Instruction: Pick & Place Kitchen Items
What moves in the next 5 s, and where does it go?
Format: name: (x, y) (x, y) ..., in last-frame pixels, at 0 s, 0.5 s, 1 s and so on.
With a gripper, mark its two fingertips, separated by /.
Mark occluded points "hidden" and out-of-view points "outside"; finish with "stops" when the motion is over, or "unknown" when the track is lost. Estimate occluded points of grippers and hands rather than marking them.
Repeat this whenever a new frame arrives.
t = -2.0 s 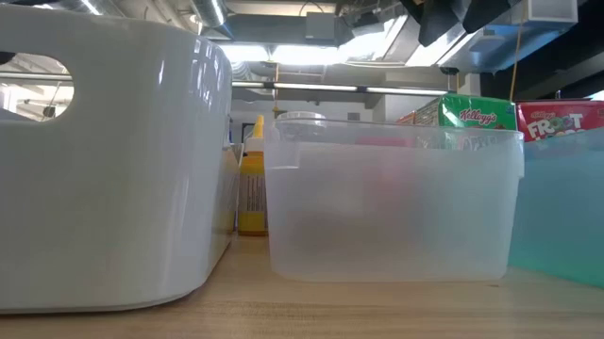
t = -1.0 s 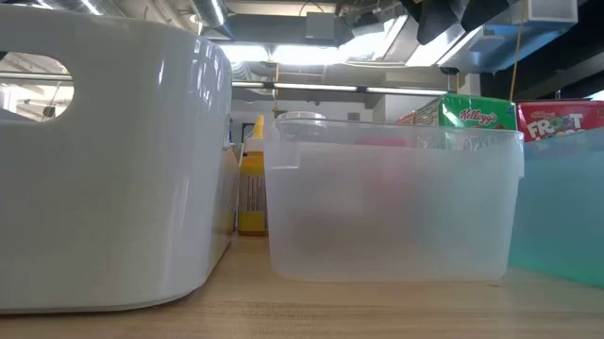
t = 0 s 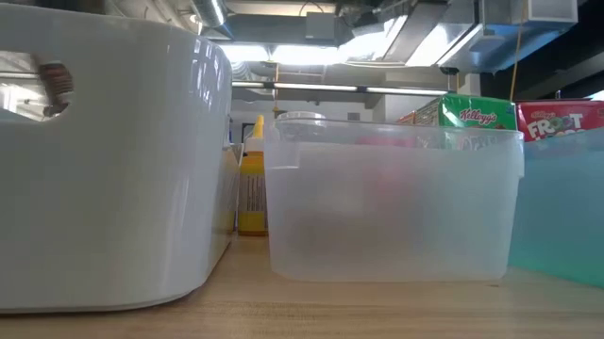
brown spice pouch: (59, 60) (199, 0) (276, 0) (285, 0) (284, 0) (282, 0) (281, 0) (289, 7) (362, 6) (430, 0) hidden
robot's left gripper: (75, 39)/(75, 39) outside outside outside outside outside outside outside outside outside (138, 9)/(131, 3)

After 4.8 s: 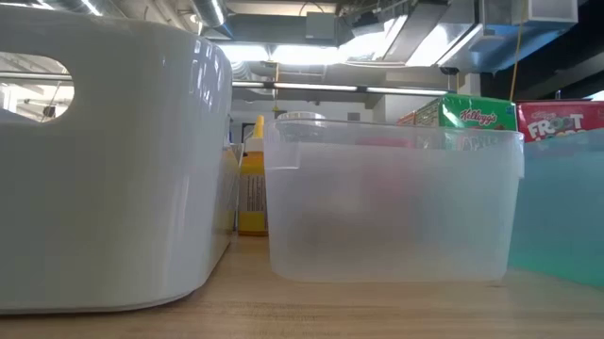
brown spice pouch: hidden hidden hidden hidden hidden (336, 21) (321, 59) (309, 87) (304, 93) (361, 145) (372, 157)
green Kellogg's cereal box: (464, 165) (464, 165) (464, 165) (464, 165) (464, 165) (467, 165) (474, 166) stops
red Froot Loops box: (555, 169) (555, 169) (555, 169) (555, 169) (555, 169) (556, 169) (565, 169) stops
robot's left gripper: outside (145, 17)/(136, 5) (175, 12)/outside outside outside outside outside outside outside outside outside
robot's right gripper: outside outside outside outside outside outside (334, 35)/(334, 36) (315, 69)/(315, 70) (313, 72)/(313, 73) (313, 70)/(314, 82) (315, 31)/(316, 44)

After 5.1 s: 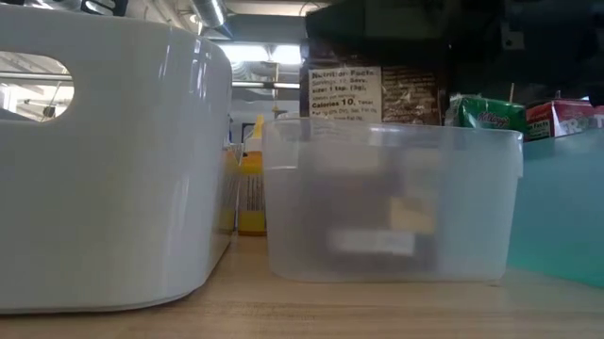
brown spice pouch: (372, 156) (356, 151) stops
robot's left gripper: outside outside outside outside (176, 13)/outside (143, 74)/(125, 72) (160, 118)/(144, 119) (170, 118)/(156, 122) (170, 116)/(155, 120) (163, 143)/(141, 150) (169, 145)/(146, 150)
robot's right gripper: (312, 24)/(313, 37) outside outside outside outside outside outside outside outside stops

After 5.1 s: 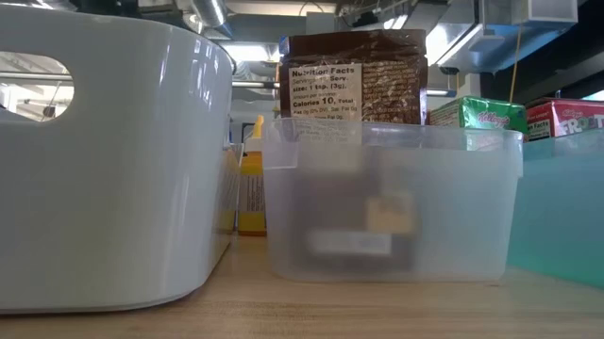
blue Frosted Flakes box: hidden hidden hidden hidden hidden hidden hidden hidden (232, 73) (243, 68) (257, 67)
robot's left gripper: (165, 149)/(141, 154) (166, 156)/(142, 164) (169, 174)/(145, 181) (164, 181)/(144, 191) (163, 182)/(145, 191) (161, 182)/(151, 188) (159, 184)/(153, 187) (165, 138)/(161, 140) (192, 85)/(185, 83) (224, 82)/(216, 81) (241, 61)/(236, 59)
robot's right gripper: outside outside outside outside outside outside outside outside outside outside outside/(288, 3)

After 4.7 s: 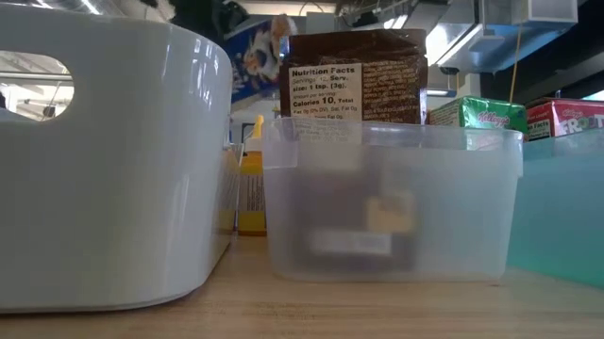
blue Frosted Flakes box: (251, 64) (260, 68) (269, 69) (274, 61) (273, 63) (272, 66) (274, 68) (285, 72) hidden hidden hidden
robot's left gripper: (237, 67)/(231, 66) (245, 73)/(239, 72) (256, 71)/(250, 70) (260, 63)/(255, 61) (259, 69)/(253, 67) (262, 68)/(255, 67) (268, 58)/(257, 59) (216, 31)/(204, 29) (207, 18)/(196, 11) outside outside
robot's right gripper: outside outside/(286, 12) (265, 18)/(276, 37) (264, 29)/(276, 46) (267, 38)/(276, 52) (271, 44)/(276, 51) (273, 46)/(277, 53) (287, 48)/(291, 55) outside outside outside

